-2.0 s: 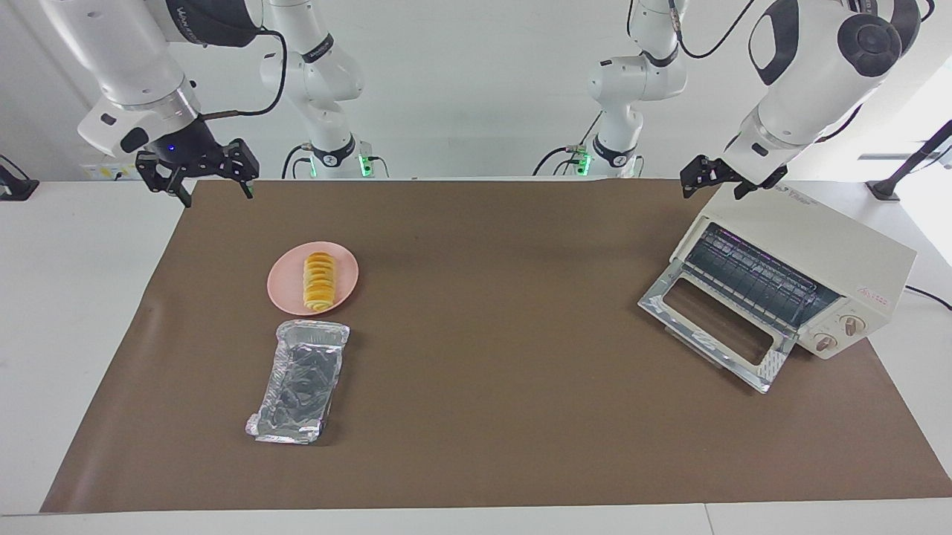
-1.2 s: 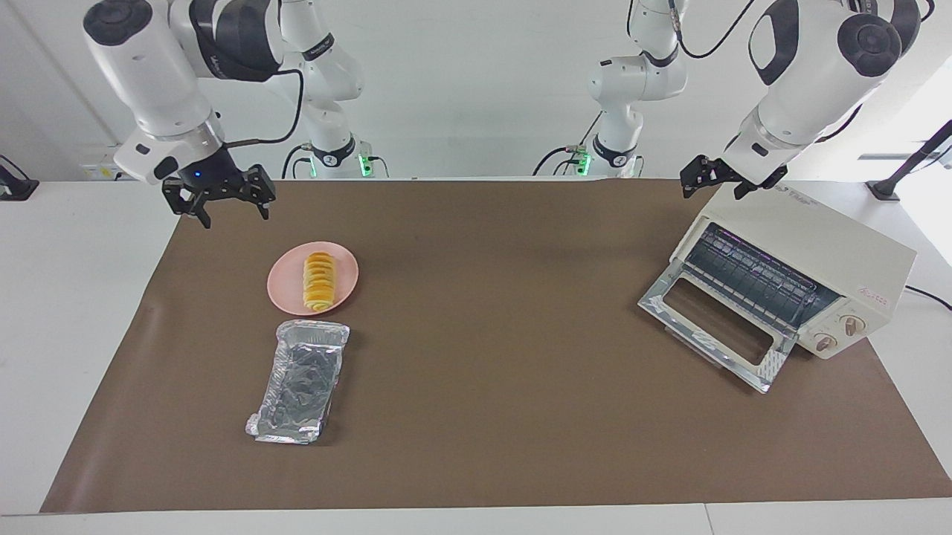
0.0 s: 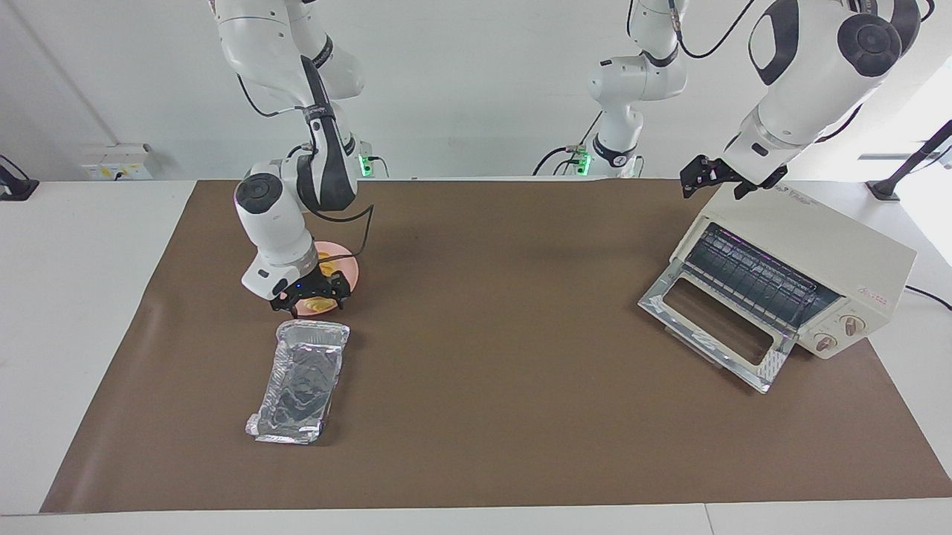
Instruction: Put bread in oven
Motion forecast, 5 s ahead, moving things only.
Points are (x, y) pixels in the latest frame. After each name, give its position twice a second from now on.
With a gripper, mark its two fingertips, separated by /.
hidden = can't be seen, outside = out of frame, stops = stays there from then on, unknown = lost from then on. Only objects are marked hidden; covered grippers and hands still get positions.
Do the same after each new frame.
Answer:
yellow ridged bread: (318, 281) (318, 281) (318, 281) (318, 281) (318, 281) (319, 281) (319, 278) (314, 271) (299, 276) (292, 349) (300, 384)
robot's right gripper: (297, 315)/(339, 307) (295, 312)/(337, 304) (296, 305)/(337, 298) (295, 297)/(335, 290) (298, 294)/(338, 287) (300, 296)/(339, 289) (312, 296)/(329, 293) (310, 282)/(315, 281) (292, 290)/(298, 289) (283, 358)/(290, 357) (292, 398)/(298, 398)

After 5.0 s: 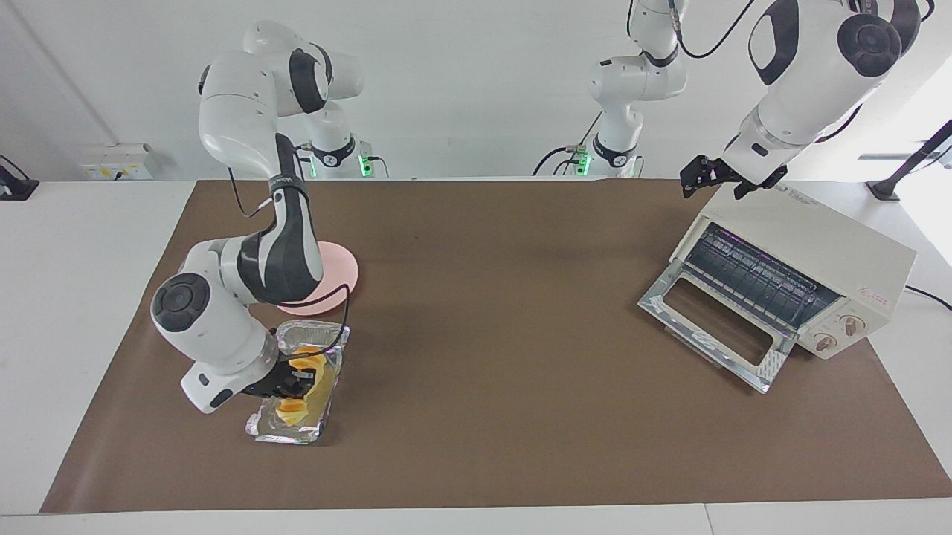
yellow ridged bread: (300, 385) (308, 395) (304, 392) (303, 392) (303, 392) (305, 389) (319, 373) (426, 328) (500, 307) (531, 310) (535, 310)
aluminium foil tray: (300, 382) (300, 380) (299, 379) (299, 379) (299, 379) (300, 376) (315, 361) (422, 315) (501, 294) (532, 298) (535, 299)
robot's right gripper: (293, 399)/(299, 399) (295, 410)/(312, 409) (246, 377)/(294, 377) (242, 365)/(287, 362) (256, 355)/(286, 353) (277, 360)/(278, 360) (281, 345)/(282, 344) (392, 297)/(393, 297) (471, 276)/(472, 276) (500, 286)/(500, 286) (503, 286)/(510, 285)

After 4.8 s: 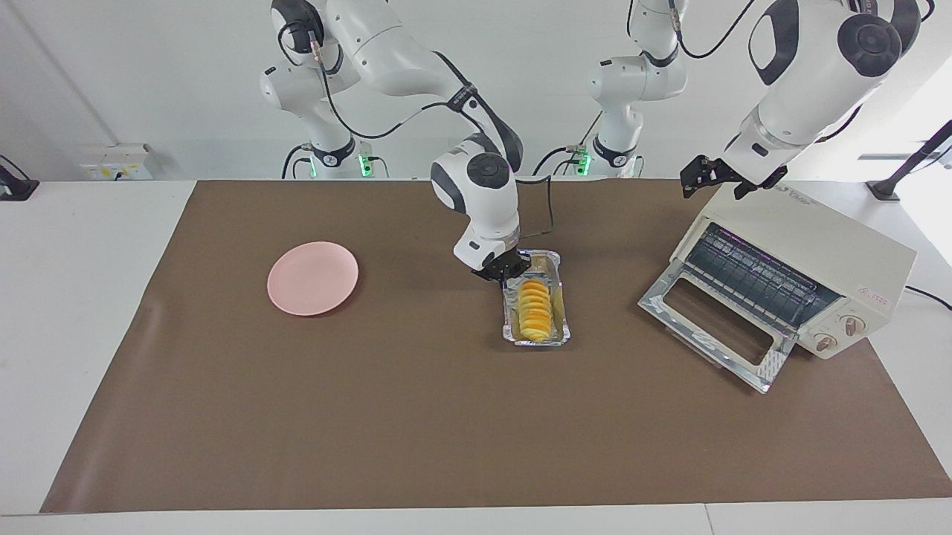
yellow ridged bread: (535, 311) (535, 309) (535, 309) (535, 309) (535, 309) (535, 309) (535, 309) (533, 310) (621, 301) (721, 301) (756, 296)
aluminium foil tray: (535, 299) (535, 299) (535, 299) (535, 299) (535, 299) (535, 299) (535, 299) (532, 301) (616, 291) (714, 290) (747, 287)
robot's left gripper: (689, 194)/(737, 195) (689, 194)/(737, 195) (685, 193)/(733, 194) (671, 193)/(720, 192) (537, 278)/(580, 277) (488, 300)/(527, 298) (484, 300)/(511, 297) (499, 302)/(499, 302) (570, 294)/(571, 293) (696, 306)/(697, 305) (729, 307)/(729, 306)
robot's right gripper: (503, 287)/(503, 287) (495, 282)/(522, 280) (415, 281)/(460, 283) (282, 273)/(333, 268) (218, 207)/(272, 199) (203, 183)/(258, 179) stops

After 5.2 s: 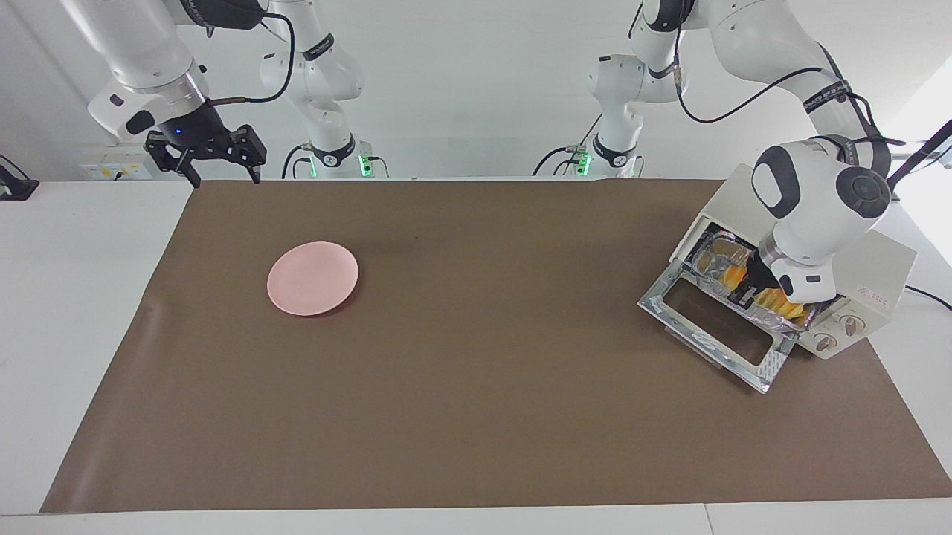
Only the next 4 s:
robot's left gripper: (736, 301)/(736, 300) (735, 291)/(735, 290) (728, 295)/(739, 283) (732, 305)/(758, 276) (747, 222)/(789, 205) (715, 203)/(760, 195) (706, 203)/(752, 197) (701, 202)/(748, 200) (694, 206)/(742, 205)

